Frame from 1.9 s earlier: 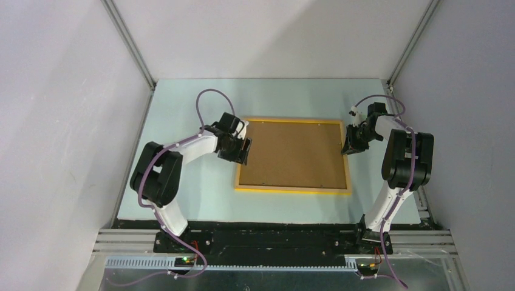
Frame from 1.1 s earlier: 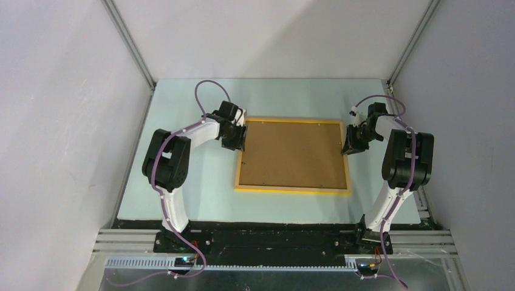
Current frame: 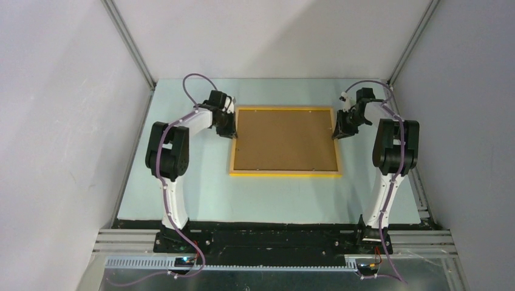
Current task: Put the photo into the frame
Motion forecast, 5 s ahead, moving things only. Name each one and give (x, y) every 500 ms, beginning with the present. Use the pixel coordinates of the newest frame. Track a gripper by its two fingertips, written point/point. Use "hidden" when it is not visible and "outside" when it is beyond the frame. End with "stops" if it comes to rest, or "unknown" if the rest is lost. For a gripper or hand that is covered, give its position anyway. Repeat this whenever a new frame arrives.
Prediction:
robot's left gripper: (234, 137)/(236, 137) (218, 135)/(235, 134) (201, 123)/(221, 126) (206, 136)/(224, 141) (205, 135)/(224, 140) (205, 135)/(224, 140) (207, 140)/(225, 149) (234, 140)/(244, 163) (258, 137)/(262, 161) (267, 139)/(268, 148) (264, 141)/(264, 147)
robot's right gripper: (334, 138)/(336, 138) (331, 130)/(347, 128) (309, 155)/(323, 139) (298, 180)/(303, 164) (299, 182)/(302, 169) (300, 176)/(302, 171) (300, 175)/(301, 172) (297, 164)/(298, 162) (300, 152)/(300, 150) (303, 152)/(304, 150) (313, 138)/(320, 128)

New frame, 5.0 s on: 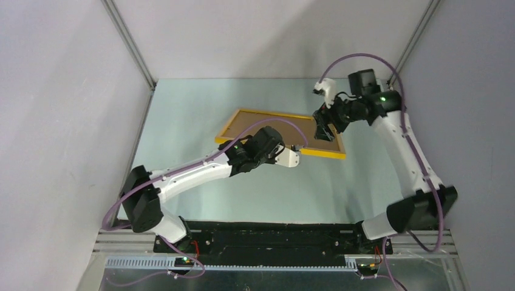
yellow picture frame: (282, 133) (279, 140) (277, 145) (275, 146) (274, 146) (272, 146) (270, 144) (267, 132) (284, 121) (300, 111) (302, 115)
robot's left gripper: (263, 141)/(263, 146) (254, 139)/(254, 145) (250, 141)/(250, 146) (248, 138)/(247, 144) (248, 137)/(247, 143) (247, 137)/(246, 143) (246, 136)/(246, 141) (242, 105)/(244, 134) (214, 95)/(227, 123) (212, 111)/(227, 133) (224, 117)/(242, 132)
robot's right gripper: (315, 137)/(326, 123) (317, 147)/(332, 124) (309, 156)/(319, 130) (309, 162)/(316, 136) (308, 163)/(312, 144) (306, 158)/(310, 143) (307, 155)/(308, 149) (307, 147)/(309, 141) (313, 126)/(317, 123) (327, 113)/(330, 113) (329, 117)/(332, 119)

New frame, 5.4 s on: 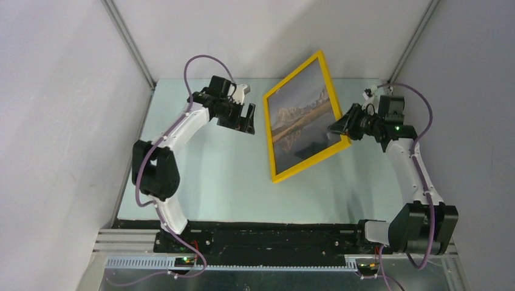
yellow picture frame: (303, 119) (300, 124) (296, 128) (293, 133) (291, 135) (289, 133) (289, 134) (287, 136) (285, 136) (280, 138) (276, 142)
robot's left gripper: (235, 127)/(253, 132) (244, 132)/(261, 130) (248, 142)/(263, 136) (251, 141)/(265, 135) (248, 142)/(263, 136) (244, 142)/(260, 137) (241, 142)/(258, 137) (241, 142)/(258, 138) (243, 146)/(260, 143) (240, 152)/(257, 150) (235, 162)/(252, 162)
robot's right gripper: (328, 128)/(331, 130) (326, 140)/(328, 142) (324, 146)/(326, 148) (321, 155)/(324, 157) (318, 158)/(324, 164) (313, 157)/(322, 164) (314, 159)/(327, 165) (315, 162)/(330, 166) (312, 162)/(328, 165) (306, 165)/(321, 165) (304, 176)/(318, 173)

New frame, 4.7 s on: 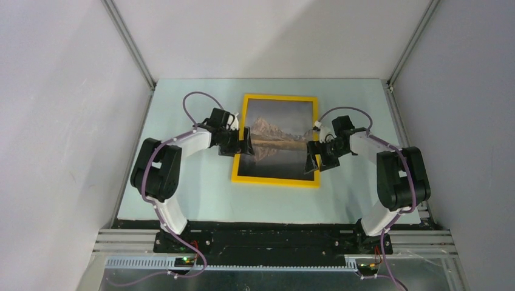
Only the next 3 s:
robot's left gripper: (237, 156)/(254, 154) (234, 164)/(251, 164) (215, 141)/(236, 144) (180, 126)/(205, 126) (156, 129)/(183, 126) (154, 137)/(180, 133) (159, 140)/(184, 137)
robot's right gripper: (304, 172)/(318, 170) (304, 176)/(318, 174) (312, 157)/(328, 152) (338, 130)/(359, 125) (349, 135)/(373, 133) (355, 145)/(380, 144) (360, 147)/(387, 147)

